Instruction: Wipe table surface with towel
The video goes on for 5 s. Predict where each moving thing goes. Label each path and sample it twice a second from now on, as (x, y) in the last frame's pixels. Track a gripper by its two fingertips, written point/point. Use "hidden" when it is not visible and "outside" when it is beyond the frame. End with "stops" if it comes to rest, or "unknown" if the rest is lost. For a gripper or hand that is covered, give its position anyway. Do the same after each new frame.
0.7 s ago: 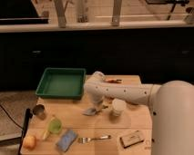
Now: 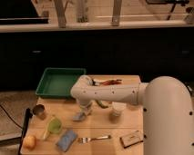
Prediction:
small blue-gray towel: (80, 116) (88, 118) (90, 117) (87, 113) stops
robot's right gripper: (85, 115)/(84, 114) (91, 120)/(90, 119) (96, 114)/(96, 113) (91, 110)/(91, 109) stops

